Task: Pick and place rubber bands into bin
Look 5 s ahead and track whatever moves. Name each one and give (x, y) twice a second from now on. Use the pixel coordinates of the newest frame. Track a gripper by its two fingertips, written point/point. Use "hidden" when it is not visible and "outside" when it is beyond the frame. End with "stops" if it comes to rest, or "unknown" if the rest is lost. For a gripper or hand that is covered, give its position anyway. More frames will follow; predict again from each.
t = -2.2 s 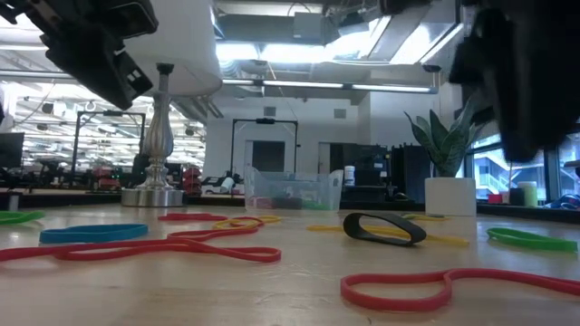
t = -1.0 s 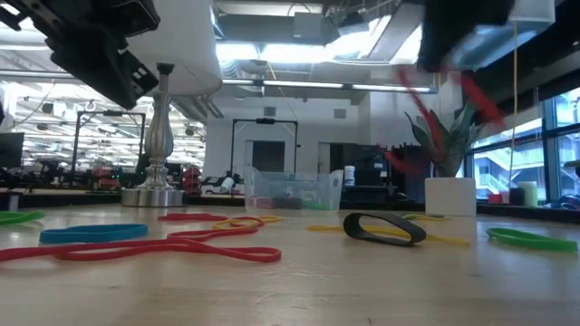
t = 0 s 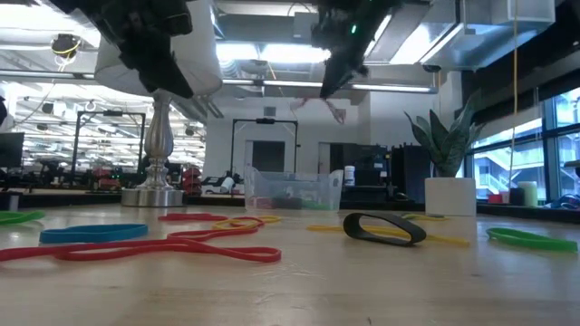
long red rubber band: (320, 108) (309, 168) (305, 191) (304, 199) stops
robot's left gripper: (191, 97)/(191, 97) (195, 102)/(195, 102) (196, 104)/(196, 103) (187, 111)/(187, 111) (167, 119)/(167, 119) (145, 128)/(143, 127) (97, 153)/(96, 151) outside outside outside (86, 109)/(86, 109)
robot's right gripper: (321, 98)/(321, 98) (305, 158)/(306, 158) (316, 179)/(318, 178) (322, 167)/(326, 168) (332, 128)/(334, 129) (384, 137)/(385, 137) (444, 151)/(444, 151) (456, 144)/(456, 145) (455, 143)/(455, 144) (454, 142)/(454, 143) (441, 134)/(441, 135)

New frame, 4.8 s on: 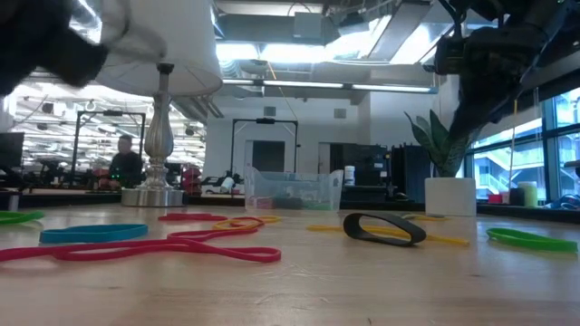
wide black rubber band: hidden (292, 43) (300, 97) (310, 159) (315, 175) (318, 188) (320, 199) stops
robot's left gripper: outside (233, 57)/(234, 57) (320, 102)/(320, 102) (316, 171)/(317, 171) (315, 171)/(322, 171) (309, 145)/(314, 144) (302, 117)/(302, 117) (275, 116)/(275, 116) (197, 95)/(197, 95) (178, 90)/(178, 90) (176, 91)/(176, 91)
robot's right gripper: (449, 140)/(449, 140) (436, 131)/(436, 132) (435, 131)/(435, 132) (431, 132)/(432, 133) (431, 132)/(432, 133) (429, 130)/(430, 131) (426, 127)/(426, 128) (412, 116)/(413, 116) (409, 149)/(409, 149) (419, 203)/(427, 202) (424, 227)/(426, 227)

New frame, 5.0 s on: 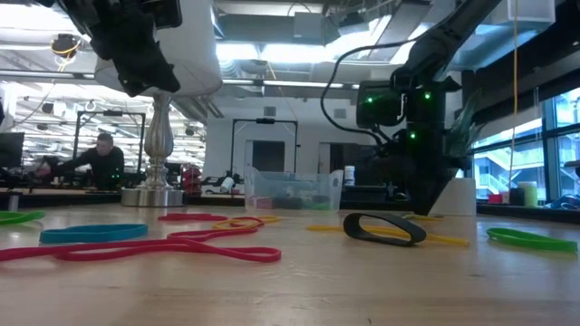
thin dark rubber band: (422, 216) (422, 152) (394, 89) (334, 105) (296, 148) (291, 188) (291, 197) stops
robot's left gripper: (176, 91)/(176, 91) (176, 93)/(176, 93) (185, 102)/(185, 102) (164, 99)/(164, 99) (133, 89)/(133, 89) (124, 91)/(124, 91) (124, 92)/(124, 92) (119, 103)/(119, 103) (180, 126)/(179, 124) (177, 199)/(188, 201) (163, 229)/(170, 232)
robot's right gripper: (424, 227)/(426, 227) (425, 161)/(426, 161) (388, 75)/(388, 75) (317, 81)/(317, 81) (299, 146)/(299, 146) (278, 163)/(284, 164) (280, 151)/(294, 152) (324, 137)/(332, 138) (418, 125)/(424, 130) (458, 151)/(462, 155) (460, 150)/(462, 153)

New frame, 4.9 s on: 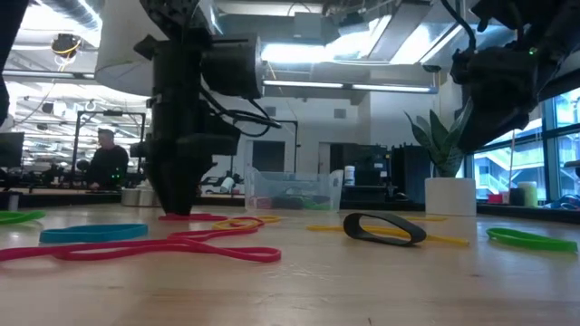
red rubber band: (192, 217) (211, 201) (262, 142) (294, 133) (301, 168) (295, 191) (293, 195) stops
robot's left gripper: (162, 227)/(171, 231) (192, 200)/(192, 200) (276, 106)/(276, 106) (298, 95)/(298, 95) (300, 159)/(301, 159) (300, 176)/(303, 177) (295, 145)/(301, 147) (309, 116)/(310, 116) (238, 156)/(238, 156) (152, 122)/(152, 122) (140, 101)/(139, 101)
robot's right gripper: (460, 150)/(463, 153) (454, 146)/(456, 150) (450, 143)/(453, 147) (447, 141)/(451, 147) (444, 140)/(451, 146) (442, 139)/(449, 145) (442, 139)/(449, 145) (440, 137)/(448, 144) (429, 115)/(429, 116) (402, 115)/(402, 115) (492, 193)/(502, 192)

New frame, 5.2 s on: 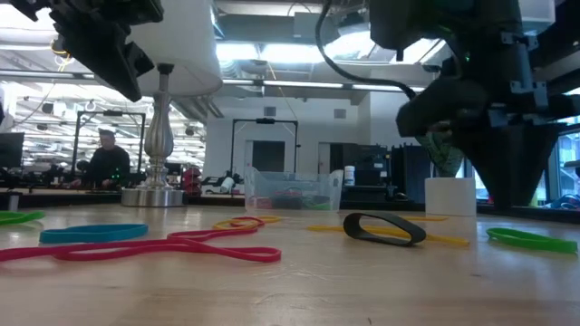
green rubber band: (532, 240) (532, 241) (517, 216) (438, 127) (354, 126) (311, 157) (302, 185) (298, 197) stops
robot's left gripper: (136, 101)/(136, 100) (132, 100)/(132, 100) (130, 100)/(129, 100) (140, 104)/(140, 104) (155, 111)/(155, 111) (179, 111)/(180, 111) (169, 140)/(169, 140) (161, 139)/(161, 139) (156, 136)/(156, 136) (184, 95)/(184, 95) (232, 106)/(235, 99)
robot's right gripper: (505, 211)/(523, 208) (516, 246)/(529, 242) (492, 197)/(492, 197) (426, 114)/(426, 115) (347, 117)/(347, 117) (302, 152)/(302, 152) (300, 169)/(303, 170) (298, 157)/(303, 161) (324, 94)/(324, 94) (421, 87)/(421, 87) (472, 101)/(472, 102)

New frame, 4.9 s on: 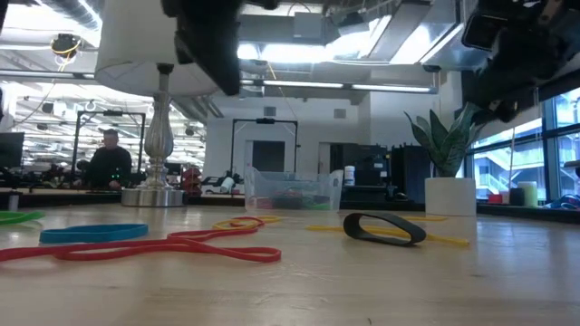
long red rubber band: (138, 251) (129, 249) (138, 228) (209, 175) (303, 110) (309, 147) (297, 187) (295, 191) (293, 196) stops
robot's left gripper: (229, 98)/(230, 94) (164, 206)/(161, 205) (85, 277)/(85, 279) (222, 87)/(222, 87) (294, 76)/(294, 76) (306, 115)/(306, 115) (292, 175)/(292, 175) (282, 171)/(290, 172) (286, 127)/(295, 127) (308, 109)/(309, 109) (313, 143)/(313, 143)
robot's right gripper: (469, 98)/(468, 99) (476, 100)/(476, 101) (479, 99)/(478, 100) (479, 97)/(478, 98) (464, 96)/(464, 97) (436, 102)/(436, 103) (434, 100)/(434, 101) (435, 100)/(435, 101) (441, 106)/(441, 107) (437, 100)/(437, 101) (422, 84)/(422, 85)

